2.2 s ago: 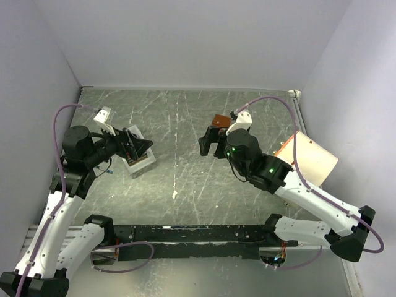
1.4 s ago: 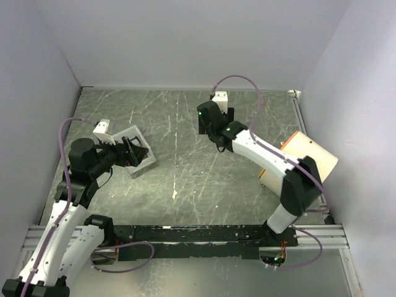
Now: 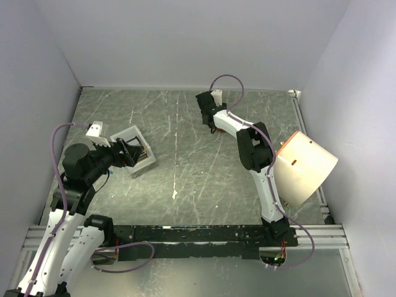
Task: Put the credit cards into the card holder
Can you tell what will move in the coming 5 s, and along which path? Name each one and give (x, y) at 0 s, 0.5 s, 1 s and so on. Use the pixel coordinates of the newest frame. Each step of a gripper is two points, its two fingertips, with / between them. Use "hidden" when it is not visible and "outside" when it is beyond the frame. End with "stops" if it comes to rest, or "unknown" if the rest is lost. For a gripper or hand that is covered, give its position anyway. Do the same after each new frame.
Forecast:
brown leather card holder: (221, 124) (217, 125) (209, 139) (200, 158) (196, 166) (196, 166) (193, 170) (187, 177) stops
robot's left gripper: (126, 144)/(142, 146) (126, 144)/(142, 146) (126, 144)/(142, 146) (125, 144)/(141, 147) (136, 148)/(147, 150) (157, 161)/(164, 162) (168, 169)/(173, 170) (173, 171)/(179, 170) (177, 177)/(185, 177) (178, 179)/(183, 179) (179, 178)/(179, 178)
robot's right gripper: (211, 121)/(222, 122) (211, 124)/(218, 124) (197, 143)/(204, 142) (187, 169)/(197, 165) (194, 158)/(202, 156) (198, 164)/(207, 162) (200, 167)/(201, 167) (195, 177)/(196, 177) (191, 177)/(193, 177) stops

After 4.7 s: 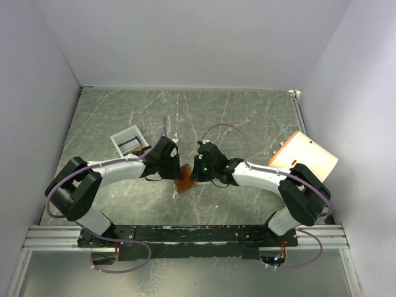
brown leather card holder: (185, 178) (188, 177) (189, 177) (189, 177) (187, 176) (184, 175) (186, 176) (192, 182) stops
robot's left gripper: (179, 178)/(181, 178) (178, 175)/(178, 175) (180, 174)/(180, 174) (181, 173)/(181, 173) (180, 174)/(180, 174) (176, 179)/(176, 179) (171, 181)/(171, 181) (167, 183)/(167, 183) (169, 182)/(169, 182) (171, 180)/(171, 180) (173, 177)/(173, 177)
robot's right gripper: (191, 178)/(192, 178) (195, 177)/(197, 177) (191, 176)/(202, 173) (187, 182)/(197, 178) (189, 178)/(195, 176) (188, 175)/(193, 174) (196, 171)/(197, 171) (211, 185)/(213, 185) (208, 182)/(215, 182) (185, 178)/(192, 177) (181, 183)/(189, 181)

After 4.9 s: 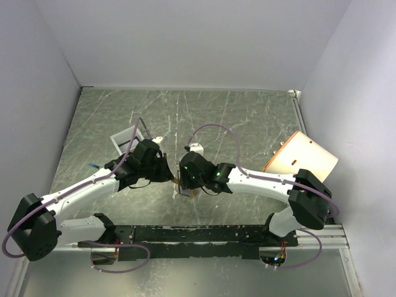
robot's left gripper: (173, 177)/(173, 177) (172, 178)/(172, 178) (167, 183)/(167, 183) (166, 179)/(172, 179) (179, 175)/(180, 175) (190, 178)/(191, 178) (196, 177)/(197, 177) (193, 171)/(197, 171) (150, 133)/(160, 134) (132, 140)/(141, 146) (131, 143)/(138, 150)
robot's right gripper: (180, 183)/(188, 181) (194, 187)/(204, 186) (193, 183)/(203, 182) (195, 186)/(203, 186) (195, 185)/(203, 185) (197, 184)/(205, 184) (191, 184)/(198, 183) stops

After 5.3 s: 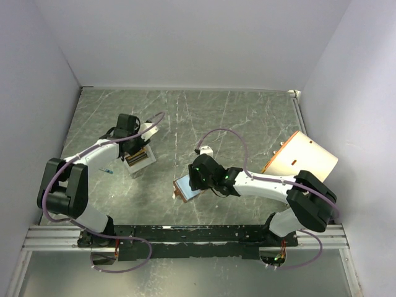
robot's left gripper: (129, 140)/(136, 148) (130, 143)/(136, 151) (133, 146)/(136, 152) (133, 148)/(135, 151) (130, 143)/(134, 149) (131, 145)/(135, 152) (132, 147)/(133, 149) (131, 144)/(132, 145) (132, 145)/(132, 146) (133, 147)/(133, 148) (134, 149)/(135, 151)

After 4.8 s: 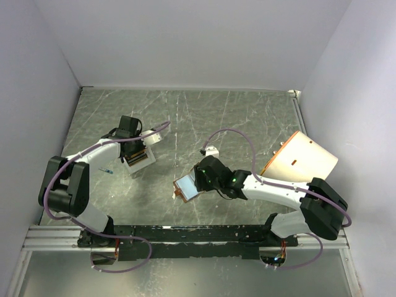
robot's left gripper: (133, 148)/(134, 150) (134, 150)/(135, 151) (134, 150)/(135, 151) (134, 150)/(135, 152) (135, 151)/(136, 152) (135, 149)/(135, 149) (133, 144)/(133, 144) (130, 133)/(130, 133) (149, 129)/(149, 129) (167, 153)/(167, 153) (173, 178)/(173, 178)
robot's right gripper: (196, 183)/(205, 181) (196, 183)/(205, 181) (196, 184)/(206, 181) (196, 184)/(206, 181) (196, 184)/(205, 181) (196, 184)/(205, 181) (195, 183)/(205, 181) (195, 183)/(205, 180) (198, 172)/(208, 170) (202, 173)/(207, 171) (207, 182)/(209, 181)

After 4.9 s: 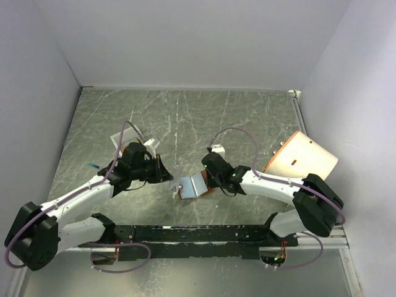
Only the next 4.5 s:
brown leather card holder: (195, 185) (192, 190) (189, 193) (187, 194) (186, 195) (186, 195) (184, 195) stops
silver credit card: (175, 179) (182, 184) (189, 185) (191, 186) (192, 185) (192, 185) (192, 182) (193, 180) (195, 180) (196, 179)
robot's left gripper: (173, 177)/(173, 177) (179, 180)/(179, 180) (187, 180)/(187, 180) (187, 180)/(187, 180) (188, 182)/(188, 182) (188, 185)/(188, 185) (188, 180)/(188, 180) (185, 180)/(188, 180) (173, 180)/(173, 180) (175, 187)/(175, 187)
robot's right gripper: (207, 180)/(209, 180) (205, 186)/(209, 186) (199, 178)/(206, 178) (192, 180)/(200, 181) (195, 176)/(201, 177) (198, 177)/(199, 177) (196, 174)/(201, 175) (195, 173)/(196, 173) (199, 174)/(200, 174) (201, 172)/(201, 172)

